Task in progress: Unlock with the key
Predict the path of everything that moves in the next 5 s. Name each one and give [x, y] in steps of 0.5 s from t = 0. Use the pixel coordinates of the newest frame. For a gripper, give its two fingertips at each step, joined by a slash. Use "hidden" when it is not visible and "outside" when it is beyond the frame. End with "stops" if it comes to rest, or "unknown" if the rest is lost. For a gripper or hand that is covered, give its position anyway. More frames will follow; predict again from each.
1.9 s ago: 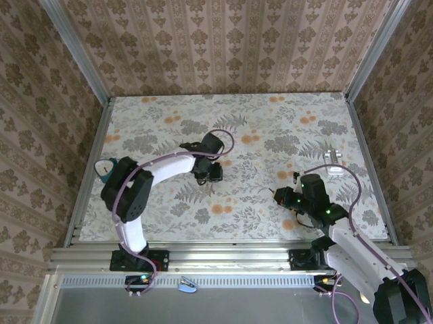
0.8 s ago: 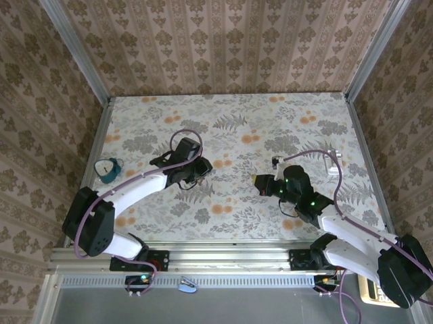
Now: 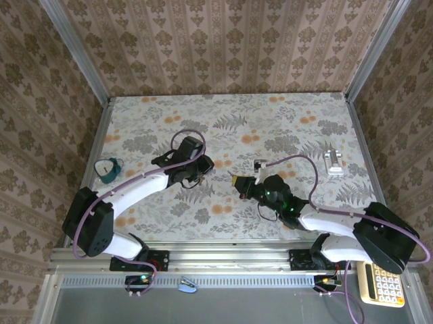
silver keys on a ring: [233, 176] [227, 180] [224, 179] [221, 178] [218, 178] stops
robot's right gripper: [235, 177]/[235, 177] [228, 183]/[229, 183] [226, 182]/[227, 182] [221, 182]/[221, 182] [218, 181]/[219, 182] [218, 181]/[218, 181] [219, 180]/[219, 180] stops

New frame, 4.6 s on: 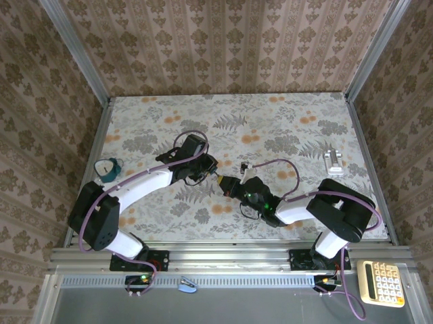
robot's right gripper: [220, 178]/[221, 178] [221, 178]/[221, 178] [221, 177]/[221, 177] [223, 177]/[224, 177] [223, 177]/[223, 177] [223, 176]/[223, 176] [223, 174]/[223, 174] [221, 169]/[222, 169] [221, 173]/[222, 174] [230, 181]/[234, 181] [228, 183]/[231, 183]

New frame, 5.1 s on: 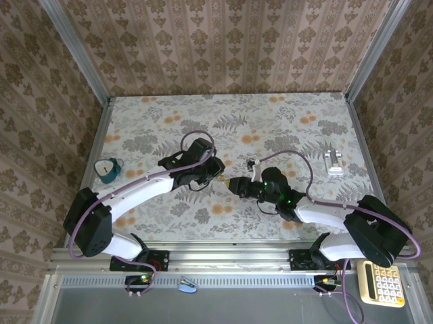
blue padlock: [217, 169] [217, 169] [217, 169] [217, 168] [215, 165] [214, 164] [215, 165] [219, 166] [225, 166] [229, 167] [229, 167]
silver keys on a ring: [221, 178] [222, 177] [222, 176] [222, 174] [221, 170] [221, 170] [221, 172] [224, 174] [230, 174] [235, 175] hidden
robot's left gripper: [215, 172]/[221, 167] [215, 172]/[221, 168] [216, 172]/[222, 167] [217, 169]/[223, 164] [217, 164]/[222, 159] [214, 161]/[218, 156] [214, 166]/[218, 161] [219, 167]/[223, 162] [226, 168]/[230, 163] [231, 169]/[236, 163] [229, 170]/[234, 163]
robot's right gripper: [226, 182]/[229, 182] [223, 178]/[225, 178] [223, 177]/[223, 177] [225, 173]/[225, 173] [224, 169]/[224, 170] [221, 167]/[221, 167] [230, 178]/[234, 180] [236, 174]/[245, 175] [233, 170]/[241, 169] [230, 170]/[235, 169] [232, 170]/[234, 170]

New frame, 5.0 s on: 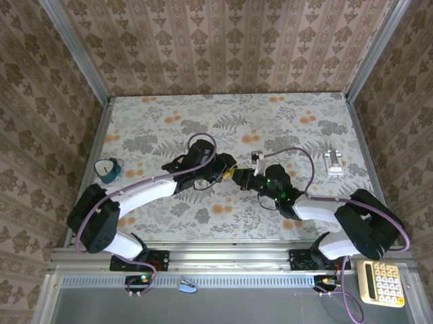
blue padlock: [229, 167] [235, 167] [235, 175] [235, 174] [235, 175] [238, 174] [242, 171] [246, 166] [240, 159] [239, 159] [240, 163]
robot's left gripper: [229, 170]/[234, 163] [208, 158]/[214, 151] [221, 159]/[229, 156] [224, 165]/[232, 163] [224, 166]/[232, 165] [226, 168]/[230, 167] [220, 168]/[225, 167] [212, 170]/[219, 168] stops
robot's right gripper: [232, 170]/[234, 170] [238, 174]/[240, 173] [238, 182]/[239, 181] [239, 181]/[240, 180] [239, 182]/[240, 181] [242, 179]/[244, 178] [248, 173]/[249, 172] [249, 168]/[251, 168] [243, 160]/[244, 161] [241, 159]/[242, 160] [243, 164]/[246, 167]

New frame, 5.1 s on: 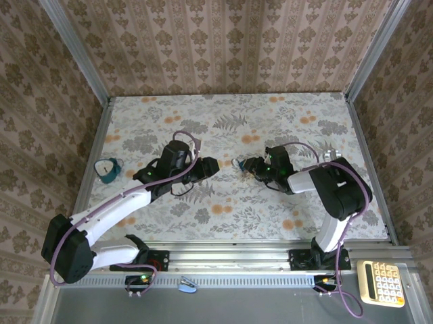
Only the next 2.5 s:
robot's left gripper: [212, 169]/[219, 166] [205, 173]/[214, 169] [174, 178]/[195, 168] [127, 161]/[154, 155] [116, 168]/[140, 161] [127, 157]/[151, 155]
robot's right gripper: [244, 164]/[248, 168] [257, 161]/[269, 170] [269, 158]/[290, 166] [293, 143]/[319, 150] [307, 153]/[331, 160] [296, 149]/[320, 152]

